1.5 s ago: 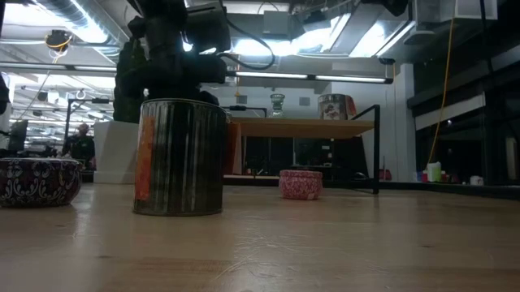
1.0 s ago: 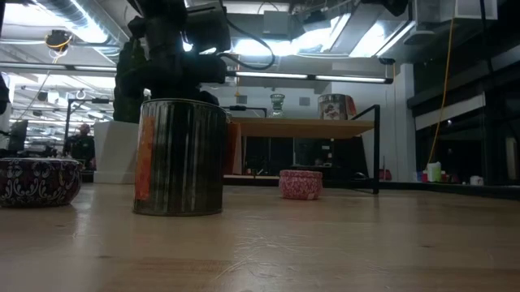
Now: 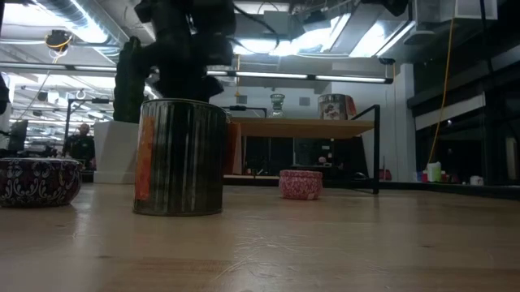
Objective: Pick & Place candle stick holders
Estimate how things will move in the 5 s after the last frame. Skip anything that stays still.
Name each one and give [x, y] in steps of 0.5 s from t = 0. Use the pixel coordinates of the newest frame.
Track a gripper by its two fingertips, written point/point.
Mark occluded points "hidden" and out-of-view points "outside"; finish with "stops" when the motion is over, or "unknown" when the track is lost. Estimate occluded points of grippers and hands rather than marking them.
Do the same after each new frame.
clear glass candlestick holder: hidden hidden [232, 97] [239, 93] [246, 90] [249, 89] [249, 98] [253, 104] stops
robot's left gripper: [204, 128]/[192, 125] [217, 102]/[208, 96] [231, 81]/[226, 74] [239, 77]/[240, 72] [249, 79]/[251, 74] [247, 73]/[250, 68] [248, 89]/[253, 86] [251, 95]/[255, 93] [254, 94]/[259, 91] stops

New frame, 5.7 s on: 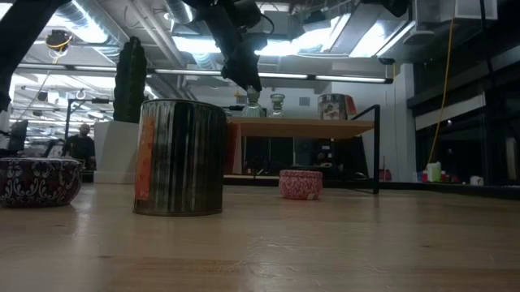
clear glass candlestick holder: [253, 103] [253, 103] [253, 103] [253, 103] [257, 104] [268, 104] [277, 104] stops
robot's left gripper: [254, 94]/[259, 91] [253, 84]/[259, 79] [241, 85]/[243, 81] [238, 102]/[239, 101] [246, 102]/[246, 102] [260, 94]/[260, 94] [267, 89]/[267, 89] [262, 88]/[262, 88] [272, 73]/[272, 73] [282, 84]/[282, 84] [284, 91]/[284, 91]

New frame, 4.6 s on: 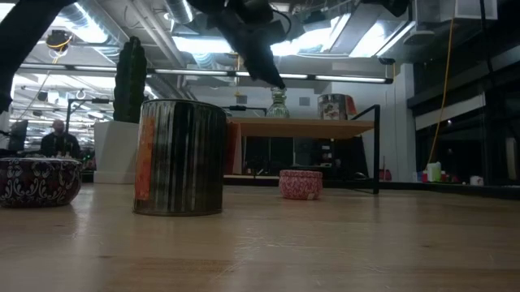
robot's left gripper: [283, 86]/[283, 86] [283, 91]/[283, 91] [283, 92]/[283, 92] [283, 93]/[283, 93] [282, 93]/[282, 93] [282, 93]/[282, 93] [283, 77]/[283, 77] [266, 52]/[266, 51] [233, 49]/[233, 49] [184, 42]/[184, 42] [129, 43]/[129, 43]

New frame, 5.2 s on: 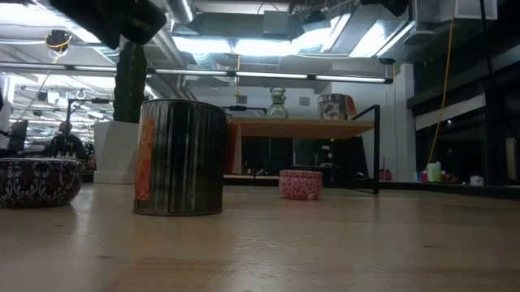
robot's left gripper: [113, 46]/[113, 46] [75, 75]/[62, 71] [89, 80]/[27, 59] [92, 90]/[6, 63] [78, 126]/outside [67, 156]/outside [77, 156]/outside [82, 162]/outside [77, 182]/outside [75, 183]/outside [77, 182]/outside
robot's right gripper: [361, 4]/[361, 4] [361, 5]/[361, 5] [361, 5]/[361, 5] [362, 5]/[362, 5] [366, 9]/[366, 9] [366, 9]/[366, 9] [366, 9]/[366, 9] [367, 9]/[367, 9] [368, 10]/[368, 10] stops

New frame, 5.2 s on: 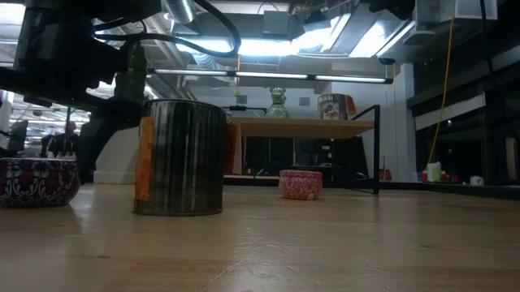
dark patterned round candle tin: [34, 182] [35, 182] [32, 182] [32, 164] [98, 136] [158, 114] [189, 97] [215, 83] [224, 83] [227, 90] [222, 101]
robot's left gripper: [75, 182]/outside [76, 181]/outside [70, 181]/outside [71, 165]/outside [122, 142]/[67, 129] [172, 116]/[143, 102] [203, 96]/[194, 85] [213, 86]/[212, 78] [215, 79]/[220, 73] [226, 95]/[237, 91] [214, 101]/[227, 97]

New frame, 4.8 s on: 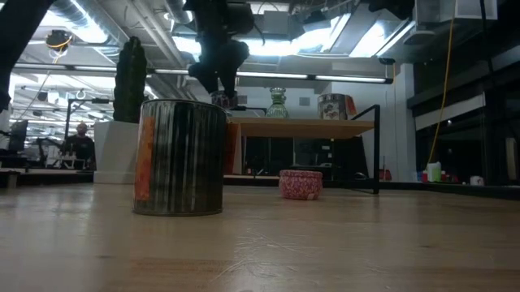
dark patterned round candle tin: [224, 100] [218, 103] [217, 105] [217, 107] stops
robot's left gripper: [217, 102]/[229, 97] [211, 105]/[224, 101] [209, 107]/[222, 104] [208, 107]/[221, 103] [209, 114]/[221, 110] [206, 116]/[220, 112] [205, 112]/[218, 107] [203, 98]/[216, 92] [213, 87]/[220, 78] [217, 84]/[219, 78] [219, 98]/[220, 95]

